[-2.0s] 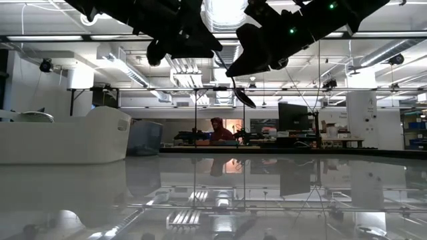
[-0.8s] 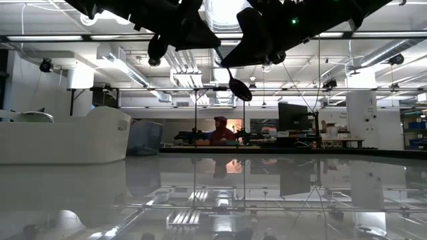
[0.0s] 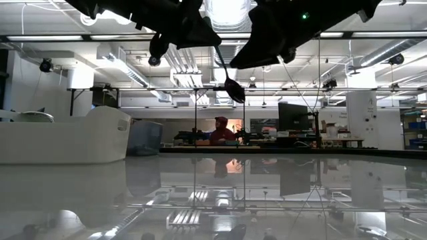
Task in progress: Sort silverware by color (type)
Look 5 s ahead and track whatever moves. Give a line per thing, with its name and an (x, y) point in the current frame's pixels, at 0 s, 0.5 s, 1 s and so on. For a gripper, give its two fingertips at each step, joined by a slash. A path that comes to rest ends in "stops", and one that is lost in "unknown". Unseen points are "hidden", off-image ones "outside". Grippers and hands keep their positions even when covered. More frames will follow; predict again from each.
teal spoon: (225, 67) (216, 66) (108, 48) hidden hidden hidden hidden hidden hidden hidden hidden
robot's left gripper: (220, 43)/(220, 43) (224, 39)/(224, 39) (158, 10)/(158, 10) outside outside outside (16, 6)/(6, 0) (52, 8)/(46, 4) (62, 8)/(57, 5) (62, 8)/(57, 4) (73, 5)/(68, 3)
robot's right gripper: (232, 66)/(237, 67) (255, 56)/(261, 59) (267, 83)/(272, 84) (262, 98)/(268, 97) (266, 104)/(270, 107) (299, 114)/(301, 119) outside outside outside outside outside

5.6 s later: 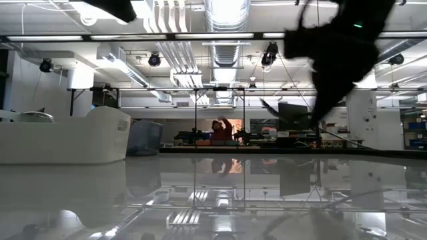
teal fork: (316, 128) (259, 83) (201, 39) (197, 37) (196, 37) (197, 37) (193, 39) (167, 33) (120, 14) hidden hidden
robot's left gripper: (131, 19)/(133, 18) (160, 1)/(163, 0) outside outside outside (168, 1)/outside outside outside outside outside outside
robot's right gripper: (317, 129)/(317, 129) (216, 38)/(216, 38) (195, 24)/(196, 24) (190, 19)/(190, 19) (190, 20)/(190, 20) (186, 19)/(187, 19) (187, 20)/(187, 20) (195, 32)/(198, 32) (256, 84)/(258, 86) (320, 88)/(317, 92) outside

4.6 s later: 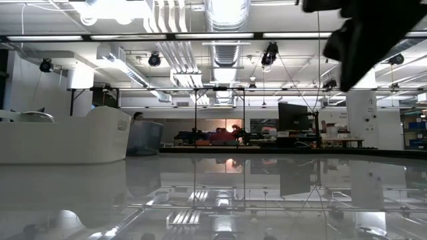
teal spoon: hidden hidden hidden hidden hidden hidden (382, 129) (302, 66) (259, 41) (245, 41) (245, 43)
robot's right gripper: (345, 84)/(340, 90) outside outside outside outside outside (417, 142)/(417, 142) (295, 62)/(295, 62) (248, 22)/(249, 22) (236, 23)/(236, 23) (232, 19)/(232, 19)

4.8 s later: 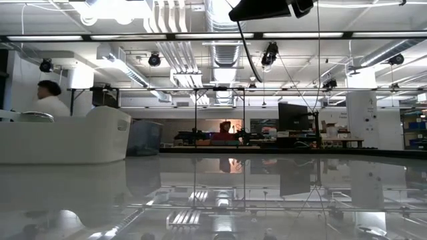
robot's left gripper: outside outside outside outside outside outside outside outside outside (85, 2)/outside (157, 15)/(162, 13)
robot's right gripper: (232, 19)/(232, 19) (232, 19)/(232, 19) (238, 21)/(243, 22) (286, 63)/(287, 67) (303, 76)/(303, 83) outside outside outside outside outside (393, 142)/(392, 141)

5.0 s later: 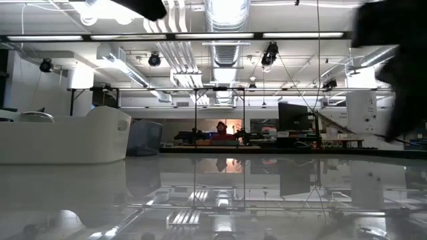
black spoon: (370, 134) (267, 55) (253, 37) (250, 35) (248, 34) (248, 33) (241, 37) (192, 51) (126, 81) hidden hidden
robot's left gripper: (157, 15)/(162, 13) (199, 19)/(207, 17) (207, 0)/outside (209, 2)/outside outside outside outside (205, 9)/(205, 9) (150, 63)/(150, 63) (123, 111)/(123, 111) (136, 111)/(137, 114)
robot's right gripper: (393, 142)/(392, 141) (264, 58)/(264, 58) (241, 27)/(241, 27) (236, 17)/(236, 17) (235, 15)/(235, 15) (234, 13)/(234, 13) (234, 14)/(234, 14) (261, 26)/(263, 27) (280, 68)/(281, 66) (282, 103)/(285, 99) (267, 109)/(269, 107)

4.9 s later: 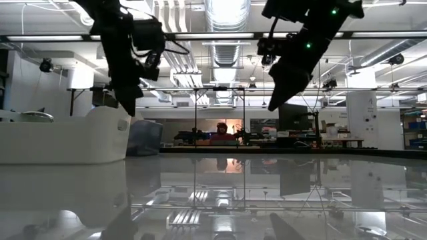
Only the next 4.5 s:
robot's left gripper: (131, 114)/(131, 116) (154, 105)/(155, 105) (143, 63)/(143, 61) (122, 65)/(123, 62) (124, 82)/(124, 79) (123, 88)/(124, 85) (120, 106)/(121, 103) (123, 95)/(124, 90) (123, 95)/(123, 91) (119, 106)/(121, 102)
robot's right gripper: (273, 109)/(275, 106) (267, 119)/(270, 119) (289, 103)/(292, 105) (303, 86)/(306, 89) (312, 98)/(316, 100) (317, 113)/(321, 116) (323, 124)/(328, 126) stops

